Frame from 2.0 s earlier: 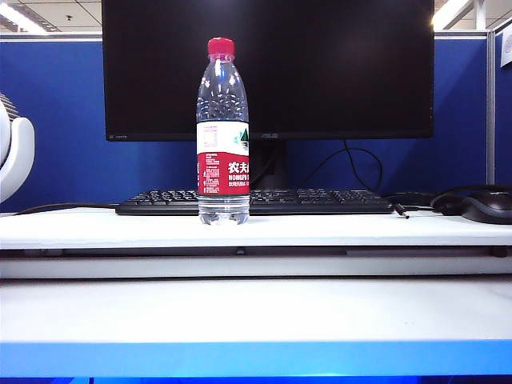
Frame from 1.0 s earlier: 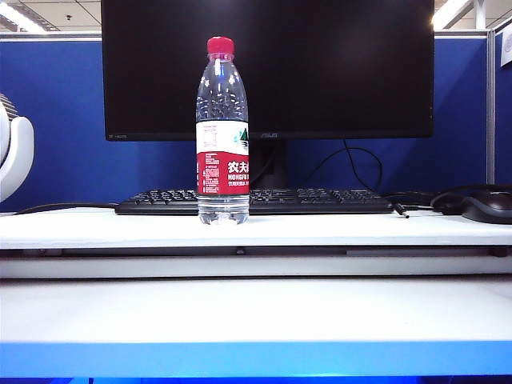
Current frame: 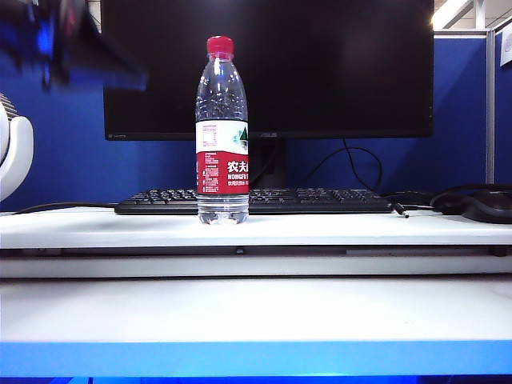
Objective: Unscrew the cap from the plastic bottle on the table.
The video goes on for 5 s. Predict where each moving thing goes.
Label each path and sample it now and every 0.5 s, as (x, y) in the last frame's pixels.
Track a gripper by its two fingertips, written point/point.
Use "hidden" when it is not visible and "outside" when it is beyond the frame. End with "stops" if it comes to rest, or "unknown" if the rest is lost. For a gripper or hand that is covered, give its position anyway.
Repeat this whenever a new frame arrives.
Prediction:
clear plastic bottle with red and white label: (222, 139) (222, 139) (223, 139) (232, 138) (244, 137) (245, 137) (250, 136) (257, 135) (261, 134) (263, 133) (262, 128)
red bottle cap: (221, 46) (221, 46) (222, 46) (230, 44) (242, 38) (242, 38) (247, 35) (253, 33) (259, 33) (265, 33) (260, 25)
left gripper: (146, 74)/(144, 83) (185, 100)/(170, 111) (221, 131)/(203, 138) (254, 147)/(233, 151) (279, 147)/(253, 151) (276, 153)/(256, 153) (282, 152)/(265, 153) (289, 151)/(272, 152) (293, 150)/(277, 151) (295, 149)/(278, 150) (301, 144)/(282, 146)
right gripper: outside outside outside outside outside (269, 7)/(300, 50) (248, 29)/(284, 59) (233, 28)/(266, 55) (233, 37)/(254, 52) (237, 38)/(256, 50) (234, 24)/(242, 41)

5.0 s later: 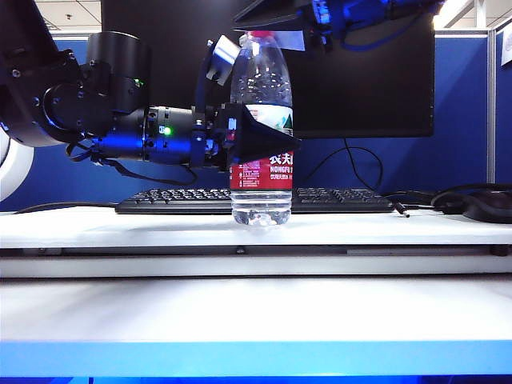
red bottle cap: (259, 24) (257, 31) (257, 33) (255, 33) (255, 32) (257, 29) (257, 30) (261, 31) (292, 32) (262, 15) (259, 21)
left gripper: (302, 143)/(282, 146) (295, 149)/(276, 150) (292, 151)/(274, 152) (293, 150)/(274, 151) (293, 148)/(275, 150) (296, 147)/(278, 149) (294, 148)/(277, 149) (293, 148)/(276, 149) (302, 145)/(284, 146) (304, 140)/(286, 142) (298, 148)/(280, 150)
right gripper: (234, 23)/(241, 40) (237, 29)/(272, 61) (254, 2)/(297, 16) (228, 12)/(295, 20) (231, 25)/(288, 35) (241, 34)/(273, 38) (243, 35)/(266, 38) (243, 33)/(262, 39) (275, 27)/(291, 41) (250, 6)/(264, 23) (258, 0)/(276, 30)

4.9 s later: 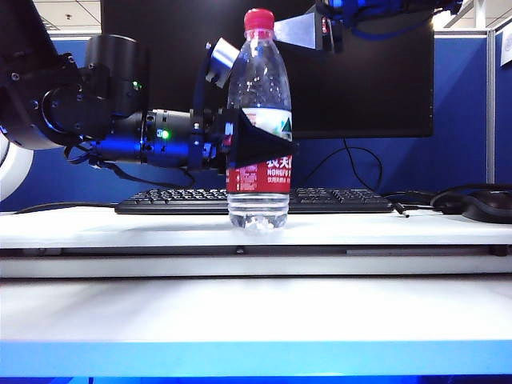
clear plastic bottle with red and white label: (259, 130) (256, 132) (253, 134) (254, 134) (254, 134) (254, 134) (253, 134) (252, 134) (247, 134) (253, 133) (257, 133)
red bottle cap: (259, 19) (258, 28) (256, 31) (256, 31) (256, 30) (256, 30) (255, 30) (253, 31) (246, 34) (252, 29) (259, 26)
left gripper: (298, 148)/(280, 150) (295, 150)/(277, 151) (291, 152)/(274, 153) (292, 151)/(274, 152) (292, 151)/(274, 152) (292, 151)/(274, 152) (291, 151)/(274, 151) (290, 151)/(272, 152) (285, 151)/(268, 152) (292, 150)/(275, 151) (296, 150)/(278, 151)
right gripper: (254, 0)/(269, 30) (277, 1)/(317, 34) (244, 0)/(293, 3) (217, 12)/(279, 26) (220, 24)/(272, 38) (234, 41)/(266, 47) (234, 40)/(265, 47) (235, 37)/(260, 43) (229, 34)/(250, 42) (243, 23)/(264, 36) (250, 7)/(258, 24)

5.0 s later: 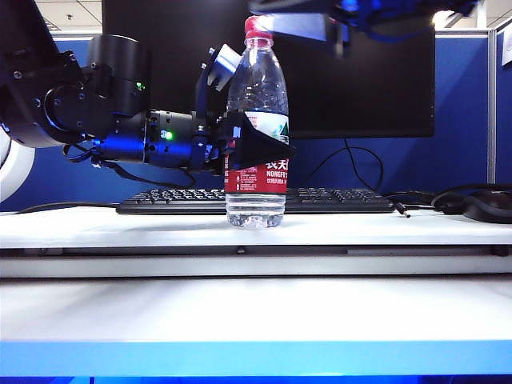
red bottle cap: (259, 26) (258, 27) (258, 28) (258, 29) (257, 29) (257, 28) (257, 28) (269, 29) (287, 27) (267, 24) (257, 19)
right gripper: (250, 6)/(257, 23) (268, 8)/(281, 32) (290, 3)/(319, 29) (239, 0)/(293, 16) (232, 10)/(283, 26) (237, 23)/(273, 32) (240, 30)/(267, 35) (252, 27)/(275, 36) (273, 19)/(289, 33) (252, 13)/(268, 29) (243, 8)/(259, 24)

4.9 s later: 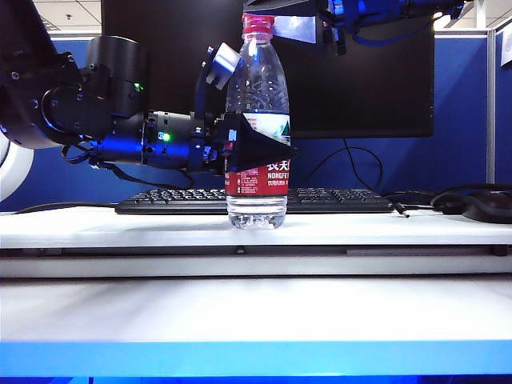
red bottle cap: (258, 18) (256, 20) (264, 10) (302, 53) hidden hidden hidden (212, 211) stops
right gripper: (244, 8)/(259, 24) (242, 10)/(257, 25) (251, 4)/(266, 16) (289, 47)/(305, 61) (322, 85)/(341, 99) (337, 81)/(356, 91) outside outside outside outside outside

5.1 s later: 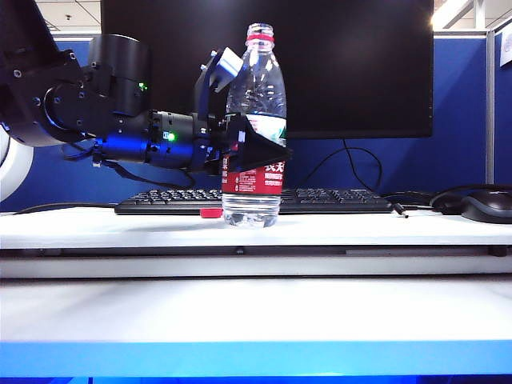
left gripper: (293, 154)/(276, 154) (291, 164)/(273, 163) (297, 164)/(266, 164) (295, 149)/(263, 152) (290, 121)/(258, 129) (285, 87)/(255, 100) (281, 63)/(251, 78) (278, 34)/(249, 52) outside outside outside

